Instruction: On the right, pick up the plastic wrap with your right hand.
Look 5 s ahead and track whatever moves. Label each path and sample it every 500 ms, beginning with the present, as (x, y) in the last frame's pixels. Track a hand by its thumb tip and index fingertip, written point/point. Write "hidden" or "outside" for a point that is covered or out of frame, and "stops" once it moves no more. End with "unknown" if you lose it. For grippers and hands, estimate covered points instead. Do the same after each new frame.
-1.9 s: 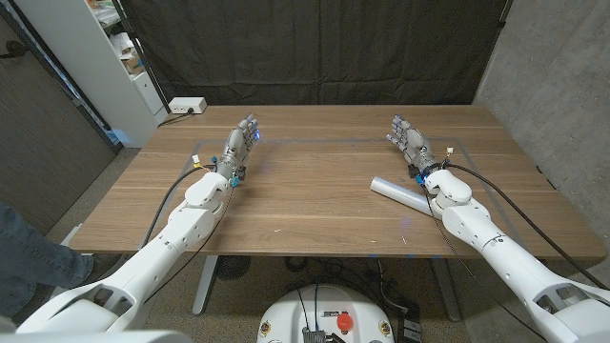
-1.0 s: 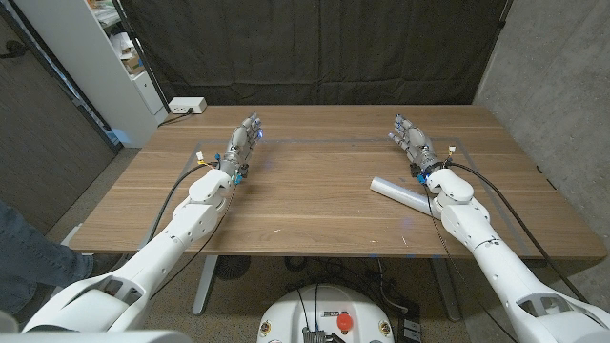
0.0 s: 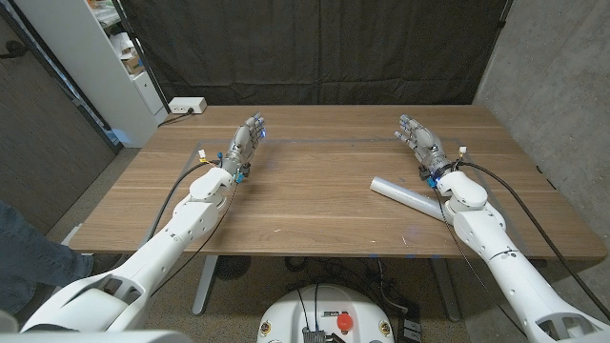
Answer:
right robot hand: (396, 133)/(402, 115) (400, 135)/(406, 117) (404, 137)/(410, 119) (407, 139)/(413, 121) (409, 140)/(414, 124) (411, 144)/(415, 127) (411, 146)/(415, 130) (412, 150)/(415, 133) (413, 153)/(415, 137) (413, 154)/(415, 140) (409, 158)/(414, 145)

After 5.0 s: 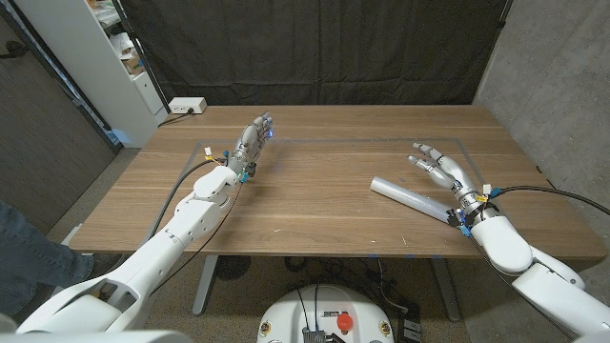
right robot hand: (409, 158)/(414, 145) (405, 165)/(412, 150) (400, 171)/(406, 153) (396, 175)/(402, 155) (395, 179)/(401, 157) (392, 183)/(400, 158) (390, 186)/(398, 158) (390, 190)/(396, 160) (392, 193)/(398, 165) stops

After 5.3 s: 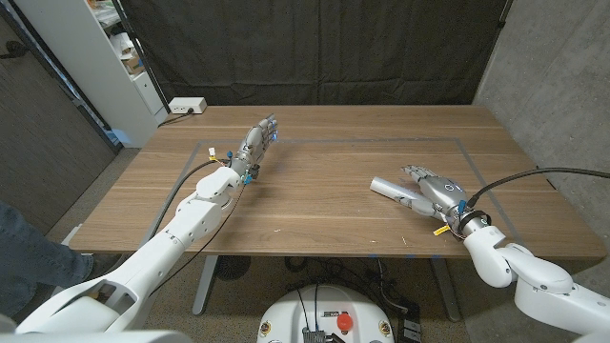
right robot hand: (395, 198)/(401, 169) (396, 200)/(402, 172) (398, 203)/(403, 175) (399, 206)/(403, 179) (401, 208)/(404, 182) (402, 208)/(408, 187) (404, 206)/(411, 189) (406, 205)/(414, 189) stops

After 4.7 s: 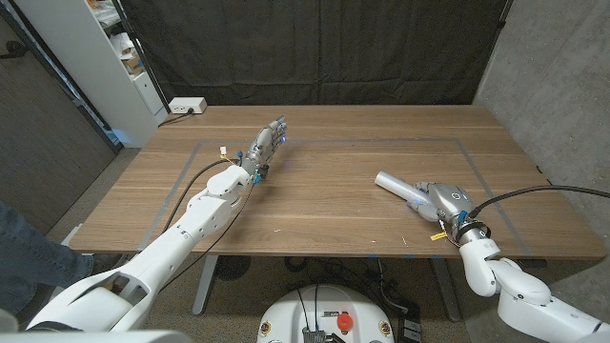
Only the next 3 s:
roll of plastic wrap: (421, 200) (422, 195) (424, 192) (425, 187) (426, 181) (429, 175) (431, 167)
right robot hand: (406, 202)/(415, 187) (407, 198)/(416, 182) (408, 195)/(417, 178) (410, 190)/(419, 174) (411, 185)/(419, 168) (413, 178)/(421, 161) (415, 170)/(423, 152)

